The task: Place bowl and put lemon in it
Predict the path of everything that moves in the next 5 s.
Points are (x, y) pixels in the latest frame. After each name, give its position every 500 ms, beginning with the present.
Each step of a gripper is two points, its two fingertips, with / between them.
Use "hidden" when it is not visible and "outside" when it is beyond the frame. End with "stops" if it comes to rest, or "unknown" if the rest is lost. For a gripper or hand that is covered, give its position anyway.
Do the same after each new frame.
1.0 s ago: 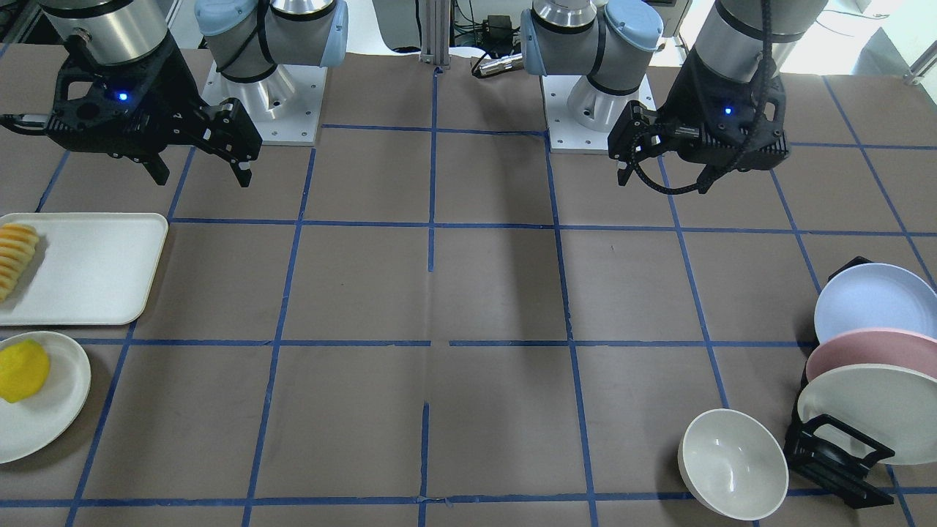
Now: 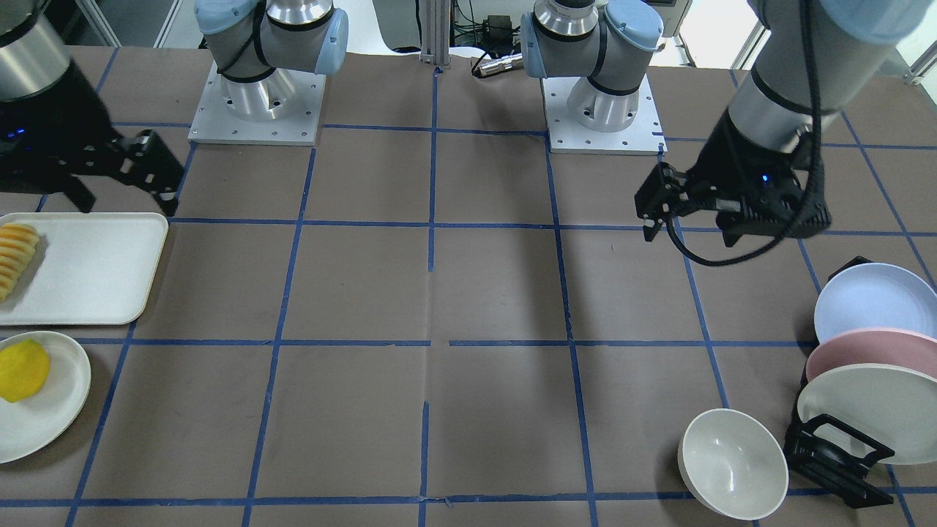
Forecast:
white bowl: (733, 464) (733, 464) (733, 464) (733, 464) (733, 464) (730, 464) (720, 455) (698, 443) (659, 426) (594, 404) (522, 380)
robot's left gripper: (721, 241)/(649, 236) (787, 364)/(721, 361) (813, 431)/(751, 421) (797, 450)/(738, 440) (786, 452)/(732, 444) (764, 452)/(744, 450) (759, 452)/(759, 452) (751, 449)/(751, 449) (722, 435)/(722, 435) (575, 384)/(575, 384) (483, 352)/(483, 352)
robot's right gripper: (174, 212)/(97, 209) (13, 235)/outside outside outside (39, 364)/outside (53, 370)/(1, 377) (41, 371)/(3, 376) outside outside (81, 205)/(30, 207) (237, 219)/(190, 216)

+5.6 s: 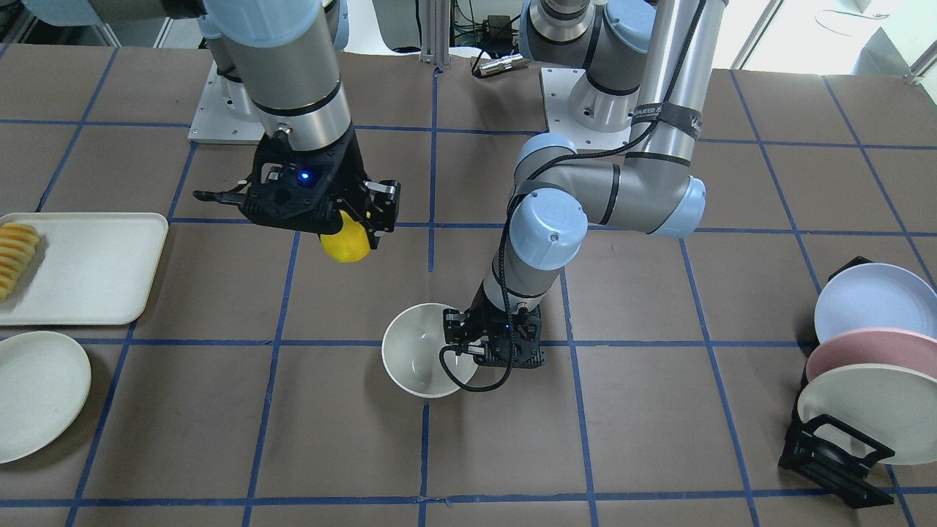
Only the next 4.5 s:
yellow lemon: (346, 239) (388, 267) (428, 295) (431, 326) (433, 354) stops
robot's left gripper: (484, 352)/(463, 351) (566, 334)/(508, 330) (666, 262)/(598, 258) (678, 198)/(609, 195) (667, 212)/(599, 209) stops
robot's right gripper: (371, 244)/(328, 238) (408, 259)/(367, 254) (449, 298)/(411, 294) (460, 340)/(425, 338) (455, 355)/(422, 353) (454, 356)/(410, 355) (458, 331)/(399, 331) (417, 238)/(349, 235) (372, 191)/(300, 186) (267, 202)/(190, 197)

